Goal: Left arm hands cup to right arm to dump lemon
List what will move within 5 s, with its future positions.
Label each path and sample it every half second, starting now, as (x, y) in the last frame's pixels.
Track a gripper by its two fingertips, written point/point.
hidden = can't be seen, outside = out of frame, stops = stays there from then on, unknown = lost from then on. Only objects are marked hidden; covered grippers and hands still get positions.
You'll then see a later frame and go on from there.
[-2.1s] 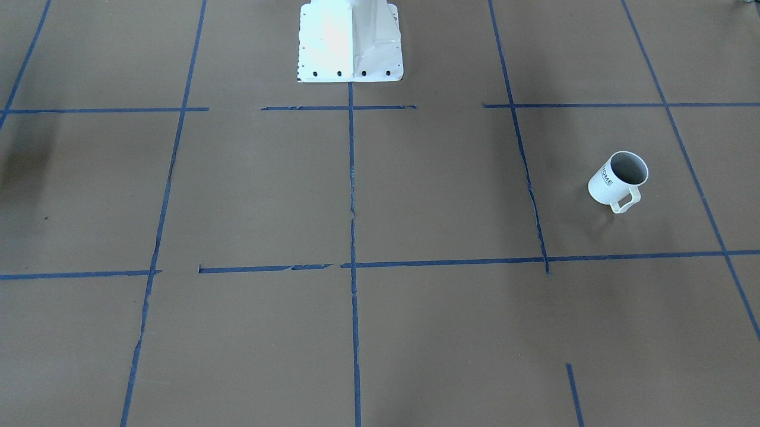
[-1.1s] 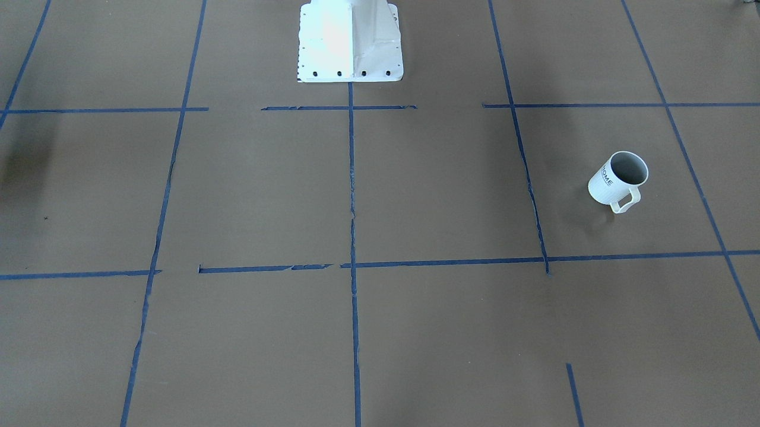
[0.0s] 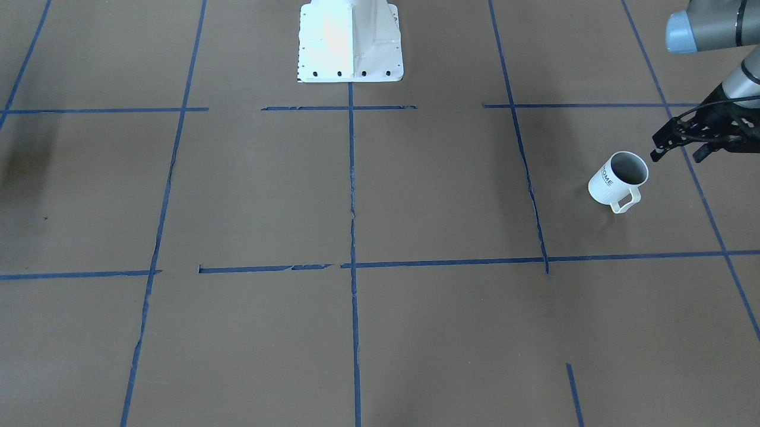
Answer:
white mug: (619, 180) (618, 180) (618, 180) (615, 182) (597, 191) (580, 200) (528, 204) (470, 207) (412, 210) (384, 197) (361, 185)
yellow-green lemon: hidden hidden hidden hidden hidden hidden hidden hidden (408, 211) (381, 197) (358, 185)
robot's left gripper: (692, 161)/(653, 161) (668, 171)/(629, 171) (649, 175)/(633, 176) (641, 172)/(639, 172) (644, 177)/(643, 177) (612, 190)/(610, 191) (543, 199)/(541, 199) (474, 200)/(472, 201) (434, 198)/(433, 199) (403, 184)/(402, 185) (379, 171)/(377, 171)
robot's right gripper: outside outside outside outside outside outside (102, 230)/(57, 271) (228, 217)/(193, 258) (332, 174)/(301, 209) (359, 157)/(327, 189) (360, 156)/(328, 187)

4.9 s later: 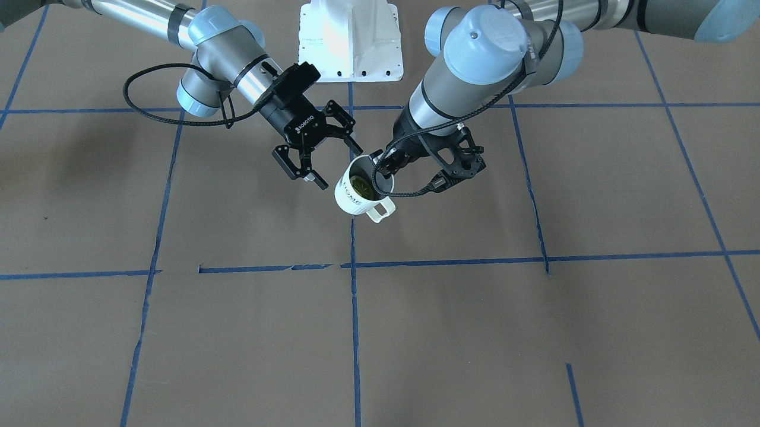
white mug: (363, 187) (355, 178) (346, 168) (341, 167) (338, 170) (317, 178) (189, 215) (70, 241) (4, 200) hidden hidden
yellow-green lemon: (361, 187) (352, 178) (343, 168) (338, 167) (335, 170) (315, 179) (191, 217) (84, 249) hidden hidden hidden
robot's left gripper: (385, 175)/(384, 175) (371, 163)/(370, 163) (365, 153)/(364, 154) (377, 146)/(367, 150) (434, 151)/(392, 163) (482, 201)/(441, 207) (524, 218)/(481, 212) (534, 218)/(491, 212) stops
robot's right gripper: (360, 156)/(328, 187) (360, 157)/(328, 188) (360, 157)/(329, 188) (360, 158)/(332, 187) (358, 160)/(329, 188) (349, 171)/(317, 199) (263, 223)/(219, 249) (102, 244)/(44, 263) (3, 199)/outside outside outside

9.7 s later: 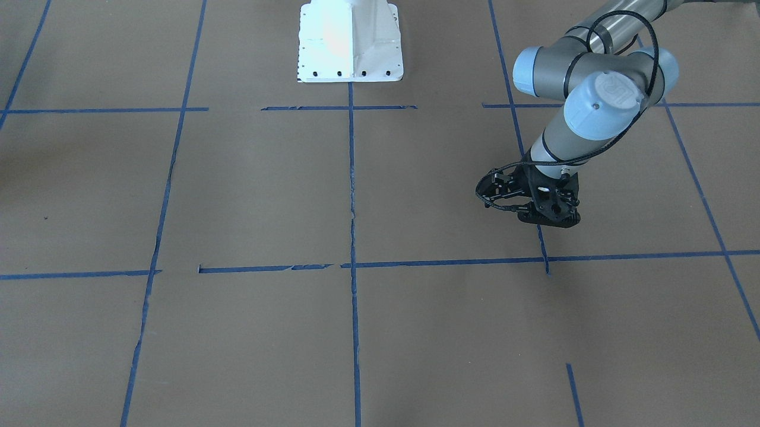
white mug: hidden hidden hidden hidden hidden hidden hidden hidden (299, 227) (321, 220) (352, 211)
robot's left gripper: (530, 211)/(486, 205) (530, 211)/(486, 205) (530, 211)/(487, 205) (531, 211)/(487, 205) (530, 211)/(486, 204) (527, 209)/(484, 202) (523, 202)/(478, 196) (515, 195)/(470, 190) (490, 184)/(445, 183) (464, 175)/(417, 178) (436, 177)/(396, 184)
robot's right gripper: outside outside outside outside outside outside (53, 247)/outside (182, 262)/(130, 288) (301, 235)/(256, 254) (352, 222)/(311, 239) (380, 213)/(340, 229)

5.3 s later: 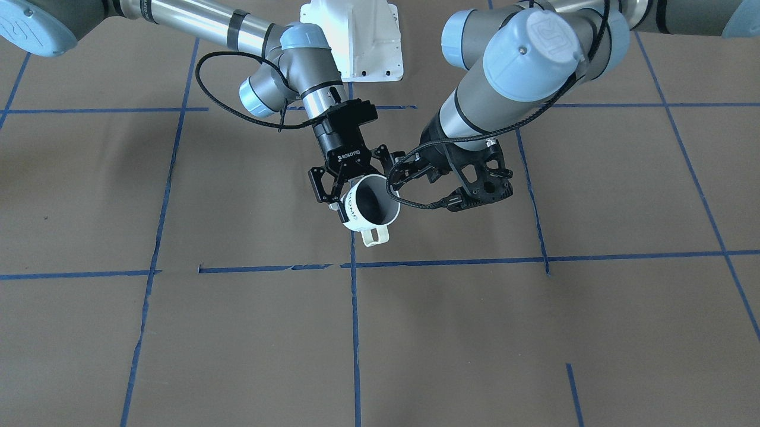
white mug: (369, 205) (373, 201) (376, 198) (379, 195) (379, 195) (378, 200) (376, 209) (424, 238) (472, 268) (525, 266) (583, 223)
robot's left gripper: (427, 179)/(393, 186) (422, 183)/(393, 189) (419, 185)/(394, 191) (409, 182)/(391, 186) (406, 182)/(393, 185) (403, 188)/(401, 188) (399, 201)/(397, 201) (416, 238)/(414, 239) (477, 274)/(475, 275) (558, 265)/(556, 265) (610, 219)/(608, 219)
robot's right gripper: (388, 207)/(348, 223) (393, 200)/(355, 215) (395, 197)/(356, 212) (397, 195)/(358, 210) (398, 194)/(359, 209) (396, 193)/(354, 209) (396, 192)/(353, 208) (396, 190)/(354, 206) (397, 188)/(355, 205) (385, 212)/(339, 233) (270, 269)/(215, 292)

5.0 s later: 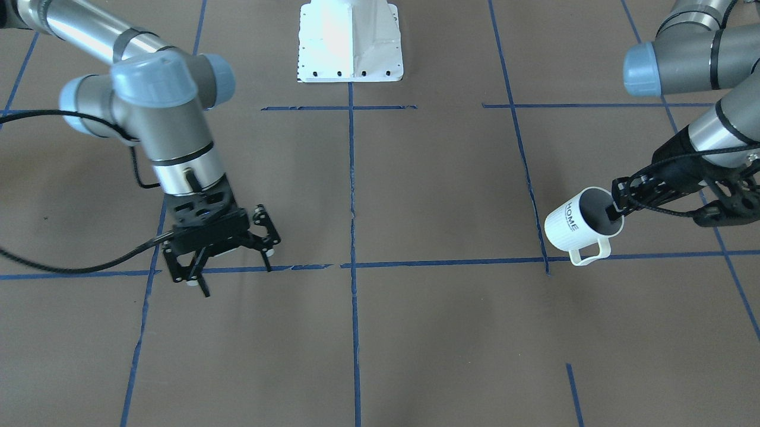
white mug: (583, 223) (629, 191) (643, 181) (636, 185) (632, 186) stops
robot's left gripper: (610, 219)/(608, 219) (663, 177)/(661, 177) (680, 173)/(678, 173) (654, 182)/(652, 182) (647, 184)/(646, 184) (659, 175)/(638, 173) outside/(719, 146) outside outside stops
robot's right gripper: (270, 269)/(215, 292) (111, 286)/(49, 304) outside outside outside outside outside outside outside outside outside

